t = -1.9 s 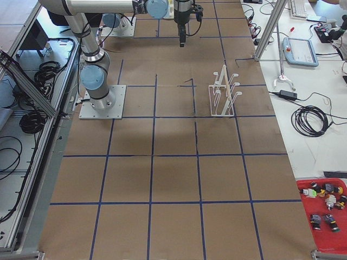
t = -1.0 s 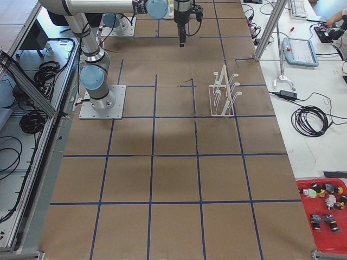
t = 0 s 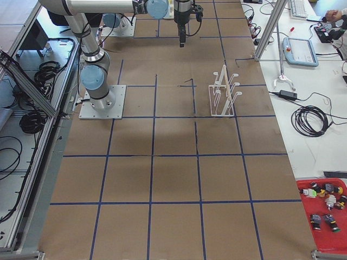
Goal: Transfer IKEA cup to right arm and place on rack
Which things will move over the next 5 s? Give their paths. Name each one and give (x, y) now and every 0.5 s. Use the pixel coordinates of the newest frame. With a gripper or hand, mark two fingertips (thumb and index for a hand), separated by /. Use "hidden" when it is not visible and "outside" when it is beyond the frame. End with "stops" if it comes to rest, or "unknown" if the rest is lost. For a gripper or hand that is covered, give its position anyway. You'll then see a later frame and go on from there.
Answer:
person's hand: (327, 19)/(324, 19) (326, 26)/(322, 26) (326, 29)/(321, 29) stops
robot's left gripper: outside outside outside outside outside/(187, 1) (185, 4)/(185, 10) (184, 8)/(184, 14) (184, 8)/(184, 13) (184, 10)/(184, 10) outside outside

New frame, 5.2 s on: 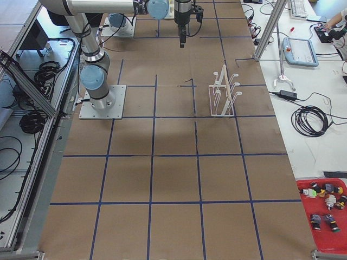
robot's left gripper: outside outside outside (202, 2)/(202, 2) (191, 10)/(191, 10) (187, 14)/(187, 14) stops
robot's right gripper: (181, 36)/(182, 47) (182, 36)/(183, 47) (192, 29)/(193, 41) (202, 23)/(198, 37) (205, 17)/(199, 33) (203, 12)/(196, 27) (198, 21)/(190, 34) (197, 18)/(188, 31) (196, 14)/(187, 28) (197, 12)/(189, 26) (199, 11)/(191, 24)

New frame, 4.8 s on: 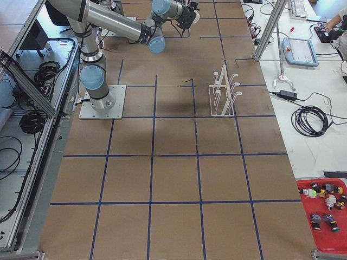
white cup: (194, 17) (194, 17) (194, 16) (195, 17) (205, 19) (215, 22) (224, 27) (232, 39) (241, 51) (245, 61) (242, 66)
robot's left gripper: (187, 13)/(186, 13) (186, 13)/(186, 13) (186, 13)/(186, 13) (187, 12)/(186, 12) (190, 12)/(185, 9) (191, 6)/(185, 3) outside outside outside stops
robot's right gripper: (198, 11)/(190, 25) (200, 11)/(192, 24) (199, 13)/(193, 23) (199, 13)/(193, 22) (200, 12)/(194, 22) (212, 12)/(208, 23) (232, 23)/(229, 35) (246, 34)/(246, 44) (252, 47)/(254, 55) (251, 55)/(253, 62) (247, 61)/(249, 68)

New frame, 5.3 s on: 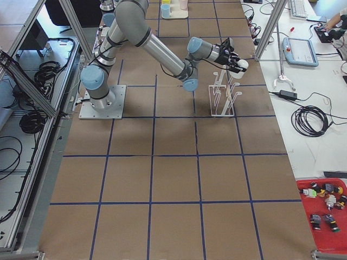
white cup: (239, 69) (237, 74) (234, 80) stops
robot's left gripper: outside outside outside outside/(168, 3) (167, 5)/(167, 11) (165, 8)/(165, 14) (164, 9)/(164, 12) (169, 7)/(169, 7) outside outside outside
robot's right gripper: (244, 64)/(245, 71) (243, 64)/(244, 73) (244, 58)/(246, 69) (242, 48)/(245, 59) (233, 27)/(236, 38) (217, 16)/(216, 31) (202, 10)/(199, 27) (194, 8)/(191, 24) (193, 3)/(191, 20) stops

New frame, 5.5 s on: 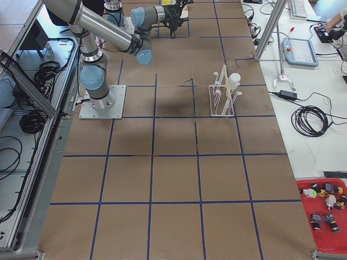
robot's left gripper: outside (204, 5)/(203, 5) (194, 12)/(194, 12) (192, 14)/(192, 14) (191, 14)/(191, 14) (191, 14)/(191, 14) (191, 14)/(191, 14) (191, 13)/(191, 13) (192, 13)/(191, 13) (194, 12)/(189, 9) (194, 4)/outside
robot's right gripper: (194, 3)/(189, 19) (194, 4)/(189, 19) (195, 11)/(188, 24) (199, 13)/(192, 26) (201, 12)/(194, 25) (204, 12)/(196, 24) (204, 11)/(196, 24) stops

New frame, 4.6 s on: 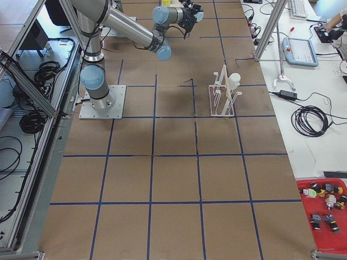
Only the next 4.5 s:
light blue cup: (197, 15) (199, 17) (205, 24) (223, 43) (233, 57) (243, 71) (250, 83) (246, 88) (242, 93) (240, 96)
robot's left gripper: (194, 11)/(188, 8) (193, 2)/outside outside outside outside outside stops
robot's right gripper: (203, 12)/(198, 21) (205, 14)/(200, 23) (215, 21)/(210, 31) (230, 40)/(226, 52) (246, 60)/(245, 71) (259, 76)/(258, 86) (257, 75)/(257, 85) (253, 79)/(254, 88) (250, 83)/(250, 93) (248, 83)/(248, 94)

